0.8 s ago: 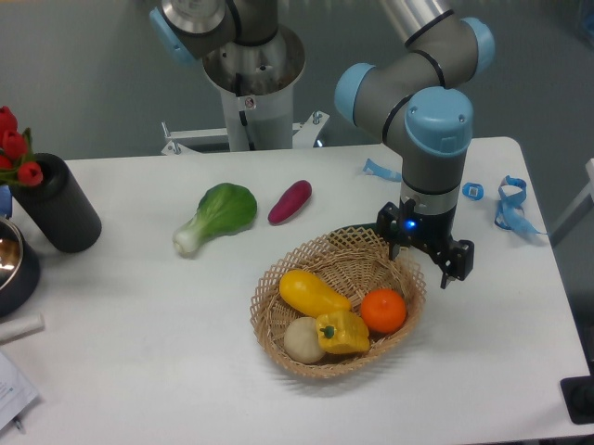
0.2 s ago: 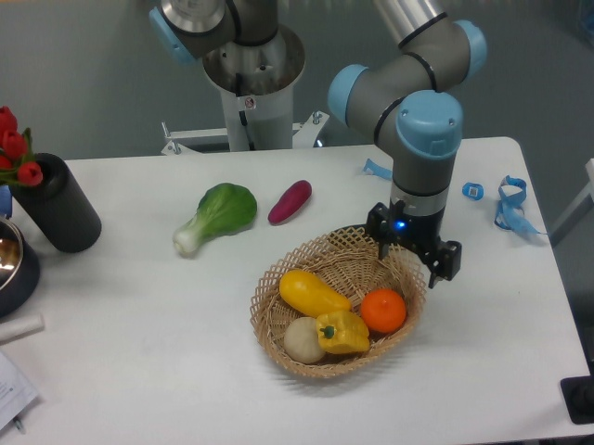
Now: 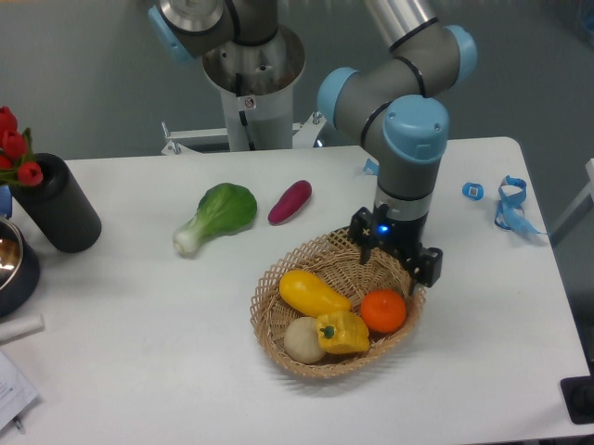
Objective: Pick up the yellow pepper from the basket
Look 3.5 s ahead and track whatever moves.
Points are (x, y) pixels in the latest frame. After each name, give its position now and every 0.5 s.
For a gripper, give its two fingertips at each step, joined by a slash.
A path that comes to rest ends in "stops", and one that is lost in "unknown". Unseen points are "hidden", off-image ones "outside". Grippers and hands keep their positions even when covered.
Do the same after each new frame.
yellow bell pepper: (343, 333) (343, 333) (343, 333) (343, 333) (346, 330) (362, 320) (377, 309) (386, 303)
gripper: (415, 289)/(370, 262) (360, 315)/(315, 286) (365, 335)/(332, 296) (362, 346)/(337, 303) (357, 356)/(333, 312) (338, 340)/(335, 335) (354, 322)/(348, 315) (425, 301)/(417, 297)

